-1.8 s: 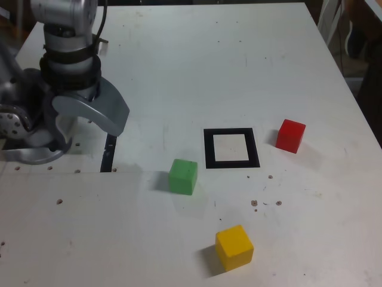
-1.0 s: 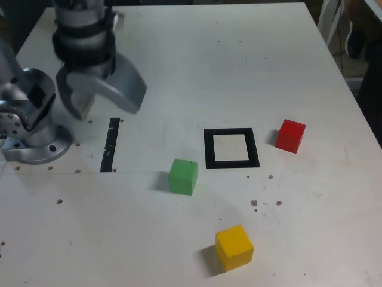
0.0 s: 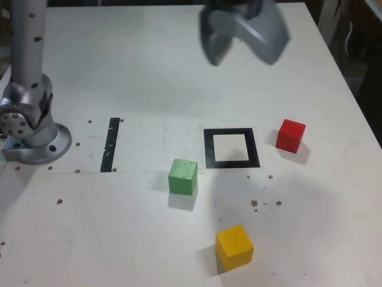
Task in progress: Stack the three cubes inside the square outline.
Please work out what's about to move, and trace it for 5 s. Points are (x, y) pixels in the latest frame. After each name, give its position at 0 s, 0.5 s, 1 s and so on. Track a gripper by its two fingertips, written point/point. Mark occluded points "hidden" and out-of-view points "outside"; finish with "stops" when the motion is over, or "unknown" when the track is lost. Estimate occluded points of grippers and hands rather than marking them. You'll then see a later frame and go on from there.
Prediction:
red cube: (291, 136) (291, 136) (291, 136) (291, 136) (291, 137) (286, 135) (271, 121) (245, 111) (232, 120) (230, 127) (226, 134)
gripper: (279, 76)/(227, 59) (309, 117)/(258, 99) (311, 141)/(263, 119) (319, 154)/(277, 136) (302, 144)/(285, 137) (284, 138)/(278, 135) (278, 131)/(271, 128) (255, 109)/(248, 109) (234, 123)/(227, 122) (223, 126)/(216, 126) (224, 138)/(217, 138)

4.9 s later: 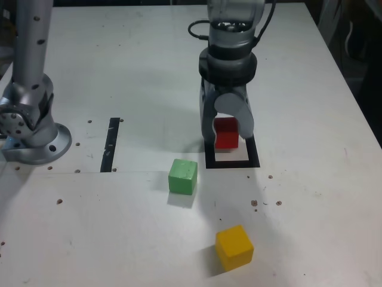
yellow cube: (234, 248) (234, 248) (234, 248) (234, 248) (234, 248) (234, 248) (234, 248) (235, 248) (238, 249) (240, 248) (241, 236)
gripper: (225, 136)/(218, 136) (233, 141)/(216, 141) (256, 139)/(210, 137) (232, 121)/(178, 113) (213, 149)/(156, 135) (224, 207)/(165, 176) (256, 235)/(190, 214) (276, 244)/(209, 237) (276, 237)/(213, 235) (269, 243)/(219, 243) (246, 248)/(220, 248)

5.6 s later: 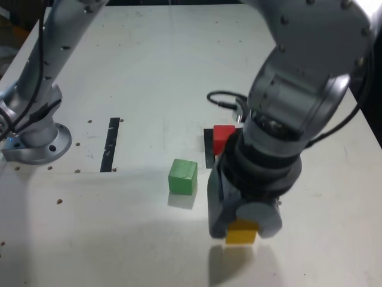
yellow cube: (242, 223) (199, 119) (204, 105) (217, 113) (223, 117) (224, 121) (225, 123) stops
gripper: (240, 228)/(226, 227) (203, 122)/(191, 119) (208, 97)/(195, 96) (221, 117)/(209, 115) (225, 122)/(212, 120) (228, 127)/(213, 125) (239, 128)/(212, 125) (255, 129)/(210, 123) (251, 116)/(199, 108) (217, 152)/(162, 130) (207, 181)/(152, 161)

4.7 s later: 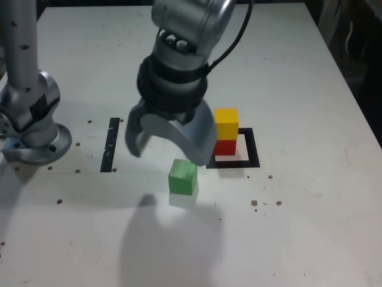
green cube: (183, 177) (183, 177) (183, 177) (184, 178) (176, 175) (185, 140) (198, 96) (220, 88) (224, 94) (223, 96) (225, 103)
gripper: (202, 169)/(147, 146) (207, 185)/(155, 167) (206, 196)/(165, 180) (187, 186)/(171, 180) (181, 176)/(173, 174) (157, 140)/(149, 138) (178, 83)/(171, 82) (226, 89)/(219, 88) (224, 90)/(217, 89) (223, 93)/(216, 91) (228, 100)/(218, 98)

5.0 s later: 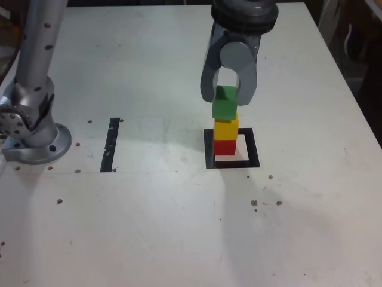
yellow cube: (226, 124) (230, 124) (248, 130) (287, 150) (287, 150) (287, 150) (287, 150) (287, 150) (288, 150) (286, 151) (261, 124)
green cube: (225, 103) (220, 111) (189, 131) (106, 163) stops
gripper: (228, 100)/(218, 98) (263, 110)/(215, 99) (255, 91)/(198, 79) (195, 84)/(137, 71) (228, 105)/(171, 91) (298, 150)/(242, 130) (325, 157)/(271, 142) (308, 156)/(265, 147) (288, 156)/(269, 153) (279, 155)/(271, 154) (261, 124)/(252, 122)

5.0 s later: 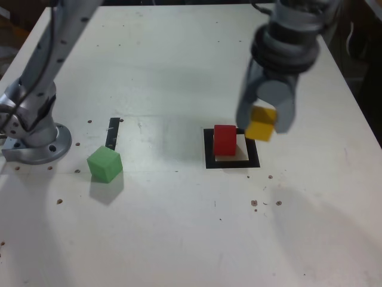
yellow cube: (261, 124) (234, 116) (227, 118) (226, 121) stops
gripper: (261, 124)/(252, 122) (230, 111)/(221, 109) (228, 120)/(219, 118) (240, 125)/(219, 122) (261, 132)/(212, 123) (228, 114)/(173, 106) (140, 128)/(93, 104) (127, 172)/(86, 143) (124, 176)/(95, 156) (100, 167)/(89, 158) (103, 165)/(95, 160)

